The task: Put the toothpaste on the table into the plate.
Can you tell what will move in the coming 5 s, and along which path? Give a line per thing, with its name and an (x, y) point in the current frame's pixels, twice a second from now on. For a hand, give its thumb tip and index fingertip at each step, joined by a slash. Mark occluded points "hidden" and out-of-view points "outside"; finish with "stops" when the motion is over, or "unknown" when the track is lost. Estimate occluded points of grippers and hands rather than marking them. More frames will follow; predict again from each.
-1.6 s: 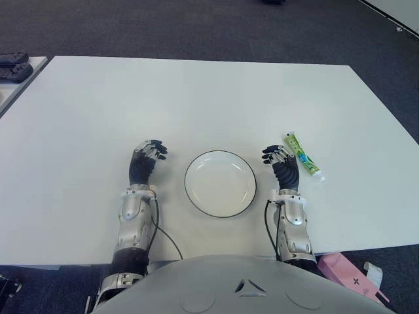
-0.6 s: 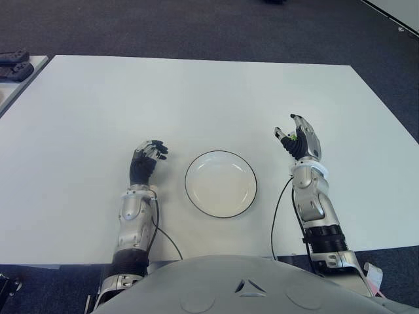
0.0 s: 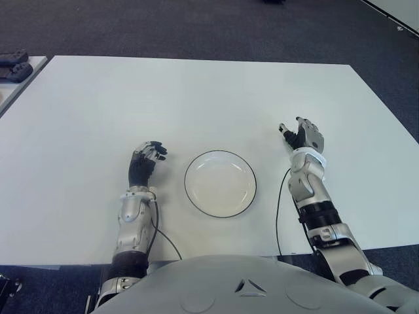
green toothpaste tube: hidden hidden (304, 156) (306, 157) (308, 159) (312, 161) (314, 163) stops
right robot hand: (281, 124)/(296, 118) (280, 129)/(296, 124) (280, 134)/(295, 130) (280, 138)/(296, 133) (280, 142)/(297, 135) (280, 146)/(297, 138) (281, 149)/(298, 140) (284, 153)/(301, 142) (288, 155)/(306, 142) (293, 149)/(311, 134) (304, 148)/(317, 132)

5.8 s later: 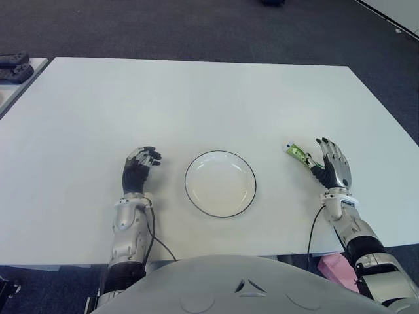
green toothpaste tube: (314, 164) (314, 164) (314, 164) (314, 164) (314, 163) (314, 162) (317, 158) (319, 155) (315, 157) (311, 160) (309, 146)
right robot hand: (307, 154)/(317, 139) (303, 154)/(312, 139) (297, 158)/(302, 143) (295, 160)/(298, 143) (293, 160)/(295, 143) (295, 159)/(296, 143) (298, 156)/(298, 142) (301, 153)/(301, 142) (298, 157)/(299, 147) (294, 162)/(295, 150) (292, 147)/(294, 133)

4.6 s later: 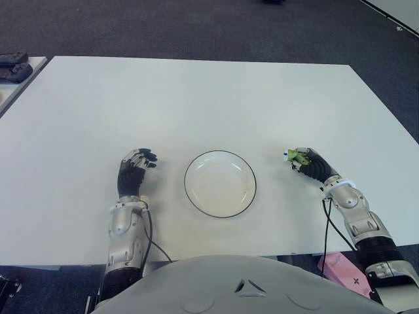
green toothpaste tube: (310, 161) (309, 142) (293, 136) (265, 137) (243, 149) (229, 162) (224, 171) (224, 176) (223, 182) stops
right robot hand: (293, 163)/(295, 151) (292, 143)/(294, 129) (278, 138)/(277, 124) (248, 143)/(242, 129) (226, 158)/(217, 147) (214, 173)/(203, 165) (210, 181)/(198, 171) (211, 187)/(194, 169) (211, 192)/(191, 168) (213, 194)/(191, 165) (217, 187)/(197, 152)

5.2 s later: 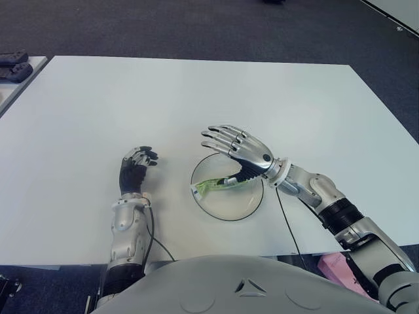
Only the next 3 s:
right robot hand: (218, 183)/(201, 144) (223, 162)/(227, 115) (245, 153)/(248, 125) (267, 144)/(269, 134) (276, 144)/(272, 138) (275, 148)/(268, 143) (273, 152)/(266, 148)

